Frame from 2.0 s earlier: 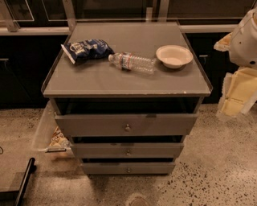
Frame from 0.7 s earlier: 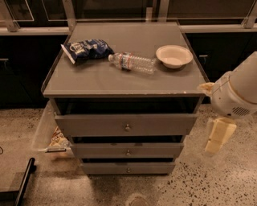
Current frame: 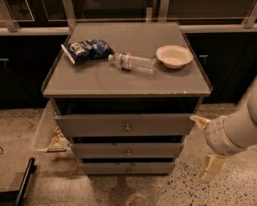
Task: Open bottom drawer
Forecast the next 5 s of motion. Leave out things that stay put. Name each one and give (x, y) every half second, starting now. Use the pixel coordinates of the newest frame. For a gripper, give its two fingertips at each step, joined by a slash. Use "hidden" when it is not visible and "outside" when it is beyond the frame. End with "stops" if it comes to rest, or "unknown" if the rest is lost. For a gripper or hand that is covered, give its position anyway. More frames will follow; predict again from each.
robot gripper with yellow fingers: (191, 117)/(204, 181) (190, 117)/(203, 181) (186, 124)/(197, 183) (181, 133)/(190, 186) (178, 142)/(186, 189) (176, 143)/(184, 189) (171, 146)/(177, 189) (167, 148)/(173, 191) (163, 150)/(169, 192) (162, 153)/(168, 193) (159, 156)/(165, 195)

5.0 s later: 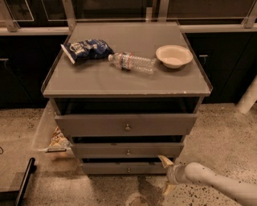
robot gripper with yellow fingers: (159, 156)/(165, 195) (156, 158)/(161, 195) (154, 158)/(158, 193) (153, 158)/(156, 191) (153, 159)/(154, 189) (153, 159)/(152, 186) (153, 160)/(151, 182) (150, 162)/(149, 176) (149, 165)/(148, 175) stops

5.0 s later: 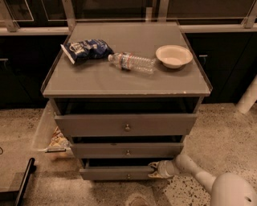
grey bottom drawer: (128, 170) (128, 171) (128, 172) (128, 172) (128, 172) (128, 173) (128, 174) stops
robot gripper with yellow fingers: (149, 165)/(149, 175) (149, 166)/(149, 177) (150, 168)/(150, 179) (150, 167)/(149, 179) (150, 167)/(150, 182) (150, 169)/(151, 185) (151, 173)/(151, 184) (151, 173)/(151, 184) (151, 173)/(151, 185) (151, 174)/(151, 185) (151, 174)/(153, 192)

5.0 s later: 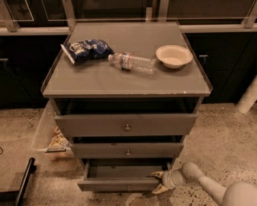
robot gripper with yellow fingers: (151, 174)/(153, 192) (153, 177)/(153, 191) (154, 180)/(154, 192) (154, 180)/(153, 192) (154, 181)/(153, 194) (154, 181)/(155, 198) (156, 184)/(156, 196) (156, 182)/(161, 201) (157, 180)/(166, 204) (158, 175)/(166, 204) (159, 171)/(168, 204)

